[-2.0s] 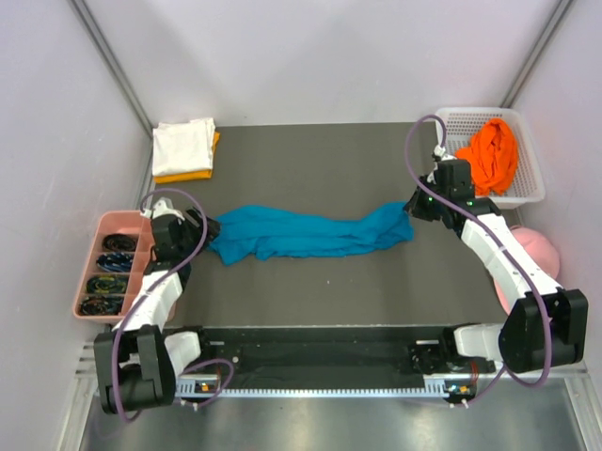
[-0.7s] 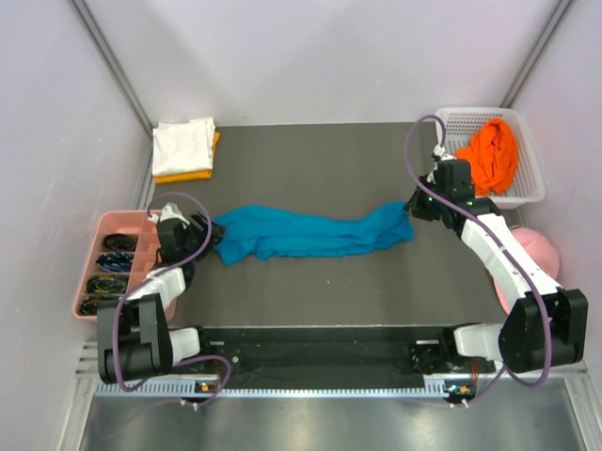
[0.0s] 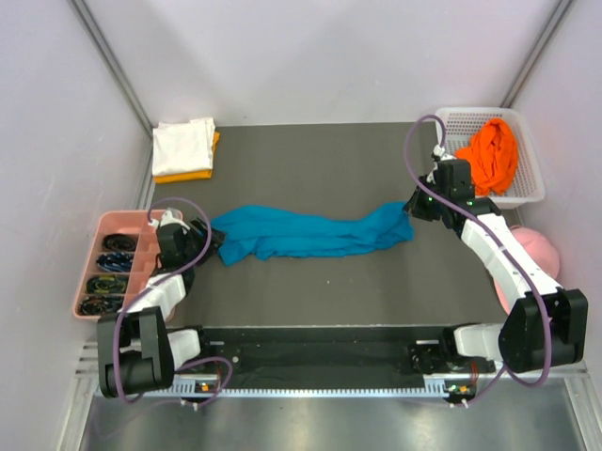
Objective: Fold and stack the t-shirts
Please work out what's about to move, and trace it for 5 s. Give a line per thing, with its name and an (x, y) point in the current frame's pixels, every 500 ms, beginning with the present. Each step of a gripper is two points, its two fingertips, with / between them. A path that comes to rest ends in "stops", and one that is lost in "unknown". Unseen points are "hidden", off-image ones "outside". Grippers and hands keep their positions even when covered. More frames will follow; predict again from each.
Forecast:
teal t-shirt: (309, 234) (309, 234) (309, 234) (309, 234) (309, 234) (309, 234) (309, 234) (302, 232) (303, 223) (326, 217) (335, 223)
robot's left gripper: (212, 246)/(225, 234) (213, 245)/(225, 234) (208, 241)/(220, 229) (209, 240)/(221, 228) (213, 237)/(222, 229) (216, 235)/(220, 231) (218, 233)/(218, 233) (211, 210)/(211, 210) (203, 186)/(203, 186) (191, 154)/(191, 154) (177, 152)/(177, 152)
robot's right gripper: (405, 208)/(405, 208) (405, 208)/(405, 208) (405, 208)/(405, 208) (405, 209)/(405, 209) (405, 209)/(405, 209) (405, 209)/(405, 209) (405, 209)/(405, 209) (405, 210)/(405, 210) (421, 183)/(421, 183) (462, 164)/(462, 164) (511, 169)/(511, 169)

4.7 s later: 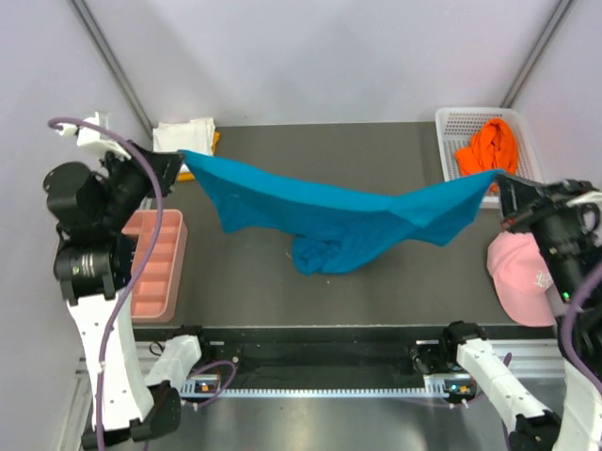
teal t-shirt: (339, 214) (332, 232) (373, 239) (408, 246) (351, 244) (348, 207) (348, 214) (329, 247) (320, 231) stops
robot's left gripper: (182, 152)/(182, 152) (185, 148)/(185, 148) (186, 154)/(186, 154) (188, 192)/(188, 192) (188, 161)/(188, 161) (182, 153)/(182, 153) (111, 172)/(111, 172) (171, 141)/(171, 141) (218, 157)/(218, 157) (236, 145)/(236, 145) (221, 145)/(245, 137)
robot's right gripper: (500, 169)/(500, 169) (477, 149)/(477, 149) (466, 143)/(466, 143) (594, 202)/(594, 202) (481, 123)/(481, 123) (480, 112)/(480, 112) (594, 180)/(594, 180) (470, 99)/(470, 99) (404, 120)/(404, 120) (396, 126)/(396, 126) (389, 120)/(415, 127)

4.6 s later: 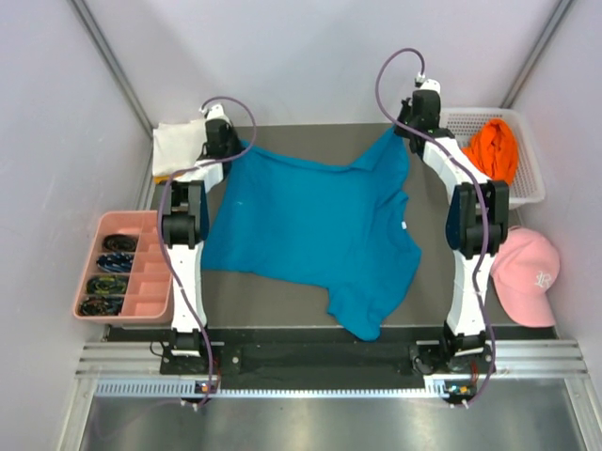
teal t-shirt: (321, 227) (321, 228) (321, 228) (321, 228) (321, 228) (321, 228) (321, 228) (321, 228) (324, 226) (328, 222) (332, 218)
robot's left gripper: (237, 140)/(237, 140) (220, 152)/(244, 144) (250, 162)/(276, 155) (258, 202)/(285, 198) (256, 200)/(283, 196) (254, 203)/(281, 199) (252, 204)/(279, 199) (246, 207)/(273, 201) stops
robot's right gripper: (397, 124)/(397, 124) (390, 126)/(417, 132) (388, 162)/(415, 171) (390, 201)/(415, 210) (396, 193)/(414, 200) (403, 194)/(416, 199) (405, 196)/(409, 197) (412, 195)/(412, 195) (422, 196)/(422, 196) (424, 182)/(424, 182) (419, 169)/(427, 172)

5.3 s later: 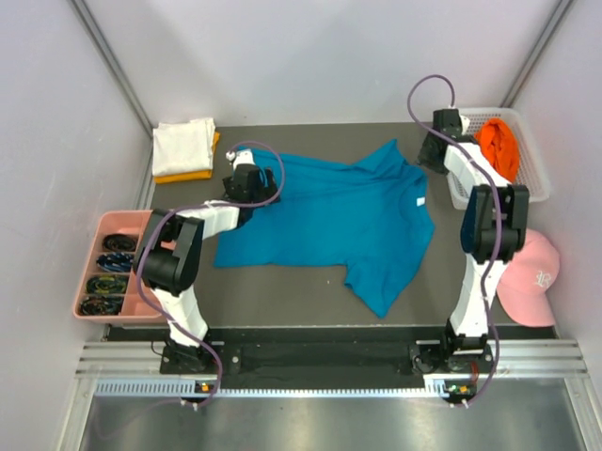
robot's left gripper: (246, 198)/(273, 192) (238, 190)/(266, 182) (225, 217)/(254, 207) (222, 221)/(251, 211) (222, 221)/(251, 211) (221, 222)/(250, 211) (221, 222)/(250, 211) (221, 222)/(250, 211) (220, 222)/(249, 211) (221, 222)/(250, 211) (222, 216)/(251, 205)
robot's right gripper: (423, 164)/(436, 170) (410, 182)/(424, 188) (404, 235)/(419, 241) (395, 270)/(410, 276) (383, 296)/(398, 301) (380, 309)/(393, 313) (376, 308)/(389, 311) (380, 308)/(381, 308) (390, 313)/(390, 313) (388, 295)/(407, 301) (388, 196)/(404, 202)

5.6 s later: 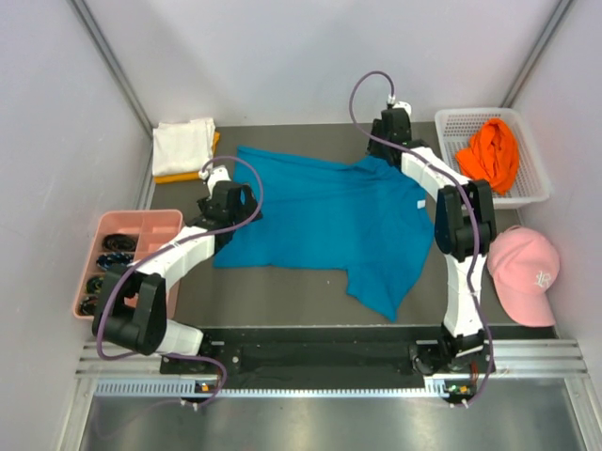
robot's right gripper: (370, 148)/(381, 150) (376, 159)/(385, 161) (372, 166)/(380, 167) (369, 169)/(376, 170) (367, 172)/(372, 173) (369, 171)/(369, 171) (364, 156)/(364, 156) (357, 138)/(357, 138) (351, 135)/(351, 135) (349, 122)/(349, 122) (349, 117)/(363, 126)

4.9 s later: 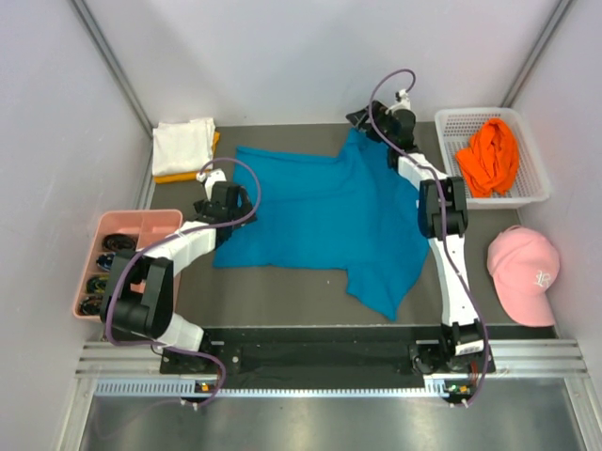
robot's right gripper: (348, 116)/(362, 125) (382, 120)/(398, 132) (387, 143)/(404, 154) (394, 153)/(405, 158) (392, 157)/(395, 158) (399, 152)/(399, 152) (392, 133)/(410, 145) (390, 136)/(406, 148) (363, 165)/(375, 176) (374, 233)/(402, 240) (392, 262)/(421, 272)

